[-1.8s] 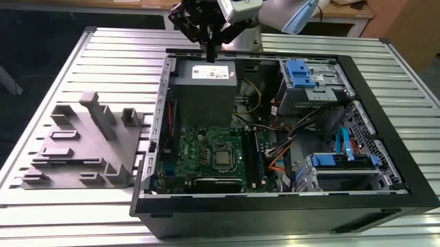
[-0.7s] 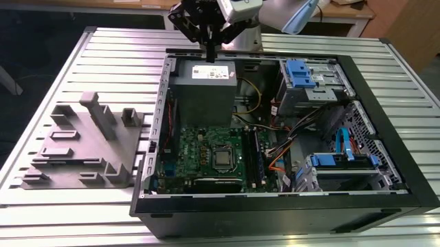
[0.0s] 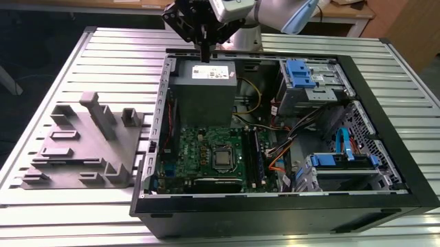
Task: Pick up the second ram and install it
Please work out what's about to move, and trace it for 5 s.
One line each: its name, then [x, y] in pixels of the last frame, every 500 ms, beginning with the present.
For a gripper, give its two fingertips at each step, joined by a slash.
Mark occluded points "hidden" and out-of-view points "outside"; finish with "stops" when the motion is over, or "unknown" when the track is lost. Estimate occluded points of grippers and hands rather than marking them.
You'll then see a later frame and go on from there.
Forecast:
gripper: [206, 65]/[206, 65] [202, 65]/[202, 65] [197, 65]/[197, 65] [192, 65]/[192, 65] [186, 66]/[186, 66] [181, 66]/[181, 66] [175, 66]/[175, 66] [168, 66]/[168, 66] [162, 66]/[162, 66] [154, 67]/[154, 67] [144, 67]/[144, 67]

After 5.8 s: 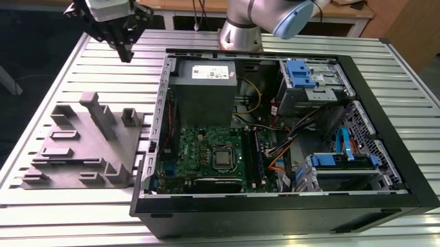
gripper: [128, 67]/[128, 67] [119, 67]/[119, 67] [110, 67]/[110, 67] [102, 68]/[102, 68] [98, 69]/[98, 69] [96, 72]/[96, 72] [93, 76]/[93, 76] [90, 79]/[90, 79] [86, 83]/[86, 83] [81, 86]/[81, 86] [77, 89]/[77, 89]

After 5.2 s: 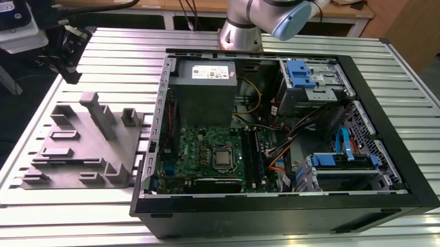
gripper: [76, 90]/[76, 90] [73, 93]/[73, 93] [70, 97]/[70, 97] [66, 101]/[66, 101] [61, 105]/[61, 105] [57, 109]/[57, 109] [52, 113]/[52, 113] [47, 118]/[47, 118] [43, 122]/[43, 122] [40, 126]/[40, 126] [38, 130]/[38, 130]

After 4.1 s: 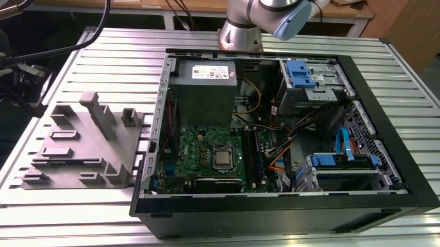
gripper: [43, 123]/[43, 123] [40, 127]/[40, 127] [38, 130]/[38, 130] [37, 134]/[37, 134] [38, 137]/[38, 137] [40, 140]/[40, 140] [43, 142]/[43, 142] stops

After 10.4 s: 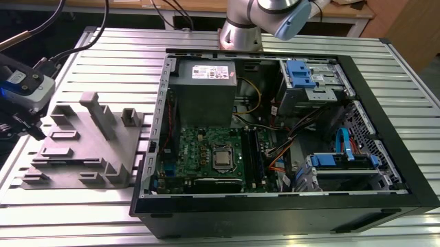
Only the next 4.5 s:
gripper: [43, 146]/[43, 146] [43, 146]/[43, 146] [44, 148]/[44, 148] [44, 149]/[44, 149] [45, 150]/[45, 150] stops

